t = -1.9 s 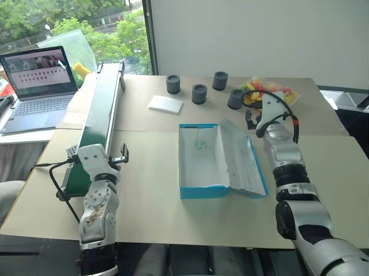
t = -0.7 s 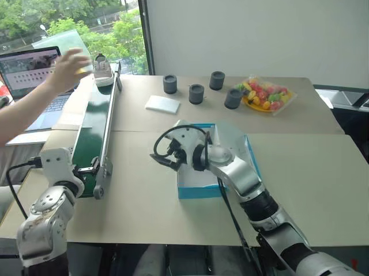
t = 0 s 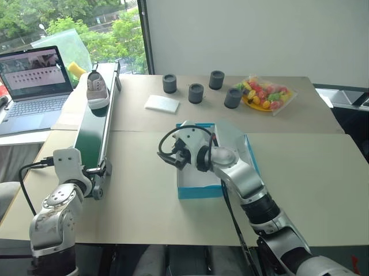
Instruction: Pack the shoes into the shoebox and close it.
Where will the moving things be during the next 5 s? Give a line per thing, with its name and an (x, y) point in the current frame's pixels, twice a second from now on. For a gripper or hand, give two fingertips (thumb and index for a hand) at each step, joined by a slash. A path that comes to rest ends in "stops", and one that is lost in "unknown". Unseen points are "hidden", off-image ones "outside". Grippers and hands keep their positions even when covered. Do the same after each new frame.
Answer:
grey sneaker with white sole: (97, 91) (93, 109) (88, 130) (83, 143) (72, 118) (158, 109) (161, 109) (165, 108) (165, 108) (168, 106) (192, 130)
left gripper: (69, 160)/(105, 159) (61, 157)/(98, 156) (60, 156)/(97, 155) (70, 158)/(99, 156) (63, 138)/(90, 137) (142, 131)/(165, 133) (144, 130)/(168, 134) (147, 129)/(171, 134) (147, 129)/(172, 135) (145, 134)/(172, 145) (140, 145)/(165, 157)
right gripper: (157, 152)/(174, 142) (154, 152)/(172, 141) (154, 150)/(172, 139) (153, 148)/(171, 132) (153, 138)/(174, 126) (173, 114)/(183, 128) (169, 112)/(178, 123) (166, 109)/(172, 119) (164, 110)/(167, 116) (168, 110)/(170, 116) (190, 130)/(191, 135)

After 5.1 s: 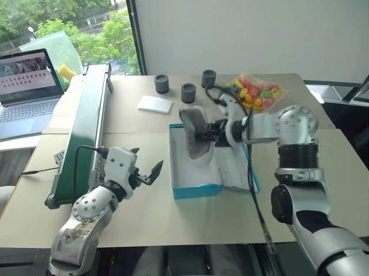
grey sneaker with white sole: (197, 135) (198, 158) (191, 162) stops
grey sneaker with white sole: hidden hidden hidden hidden (1, 110) (96, 70) (93, 84) (90, 98) (86, 116) (81, 137) (75, 150)
left gripper: (139, 148)/(163, 160) (141, 147)/(165, 160) (140, 147)/(165, 159) (76, 135)/(114, 133) (56, 151)/(95, 148) (60, 156)/(97, 155) (60, 156)/(97, 155) (60, 156)/(96, 155) (60, 157)/(96, 157) (60, 158)/(95, 159) (62, 158)/(91, 158)
right gripper: (194, 134)/(195, 139) (193, 155)/(194, 160) (187, 152)/(190, 156) (171, 97)/(175, 103) (156, 147)/(172, 133) (152, 155)/(171, 144) (152, 153)/(171, 143) (153, 151)/(171, 142) (152, 150)/(171, 140) (153, 148)/(171, 139) (154, 146)/(172, 135)
human hand: outside outside outside outside (3, 130)/(7, 119) (100, 73)/(105, 69) outside outside outside outside outside

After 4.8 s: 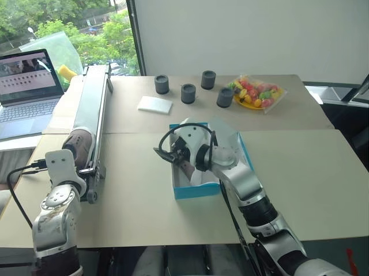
grey sneaker with white sole: (78, 151) (72, 147) (118, 139) (164, 131) (164, 130) (174, 110) (184, 147) (180, 162) (177, 168) (176, 171) (177, 168)
blue shoebox with hinged lid: (208, 160) (208, 160) (208, 160) (208, 160) (208, 160) (208, 160) (208, 160) (203, 160) (198, 160) (194, 160) (195, 159)
left gripper: (63, 159)/(93, 160) (59, 156)/(87, 155) (105, 150)/(131, 151) (151, 144)/(174, 146) (151, 144)/(176, 149) (151, 153)/(174, 161) (149, 155)/(172, 163) (153, 156)/(175, 168) (157, 157)/(178, 171) stops
right gripper: (153, 148)/(172, 139) (154, 144)/(172, 130) (157, 134)/(170, 132) (160, 124)/(167, 133) (161, 126)/(165, 132) (174, 106)/(176, 111) (183, 143)/(184, 148) (176, 158)/(179, 162) (172, 165)/(175, 168) (171, 168)/(174, 171) (170, 165)/(173, 168)

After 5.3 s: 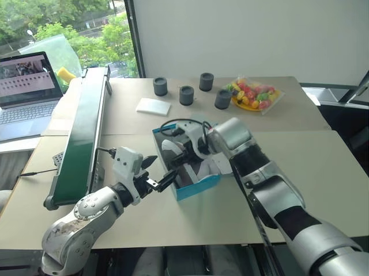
grey sneaker with white sole: (191, 159) (190, 158) (190, 158) (190, 158) (186, 160) (182, 160) (184, 160) (187, 159) (190, 158) (192, 154) (194, 150)
grey sneaker with white sole: (178, 164) (178, 163) (177, 164) (176, 166) (172, 168) (168, 169) (171, 168) (174, 166) (176, 164) (182, 162) (186, 159)
blue shoebox with hinged lid: (195, 157) (195, 156) (195, 156) (195, 156) (191, 158) (187, 158) (190, 157) (192, 157) (195, 156) (197, 150) (195, 144)
left gripper: (157, 156)/(178, 170) (157, 154)/(178, 168) (157, 154)/(178, 168) (157, 155)/(178, 167) (155, 156)/(177, 167) (155, 156)/(176, 168) (155, 155)/(176, 167) (155, 153)/(175, 166) (155, 151)/(175, 165) (153, 150)/(173, 164) (151, 150)/(171, 164)
right gripper: (169, 162)/(172, 166) (170, 144)/(173, 147) (174, 133)/(175, 137) (166, 150)/(169, 153) (160, 153)/(163, 156) (153, 154)/(157, 158) (174, 165)/(178, 166) (200, 180)/(205, 178) (225, 194)/(232, 190) (226, 171)/(230, 165) (225, 146)/(231, 144)

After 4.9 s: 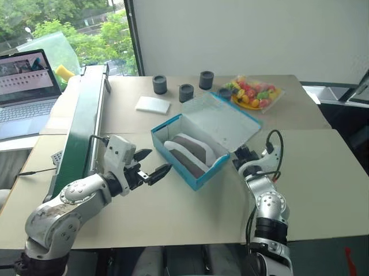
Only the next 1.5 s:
blue shoebox with hinged lid: (199, 142) (178, 154) stops
left gripper: (152, 150)/(172, 164) (148, 150)/(169, 163) (145, 152)/(167, 164) (132, 155)/(157, 164)
right gripper: (234, 150)/(241, 145) (189, 133)/(193, 139) (145, 140)/(157, 128) (150, 143)/(160, 133)

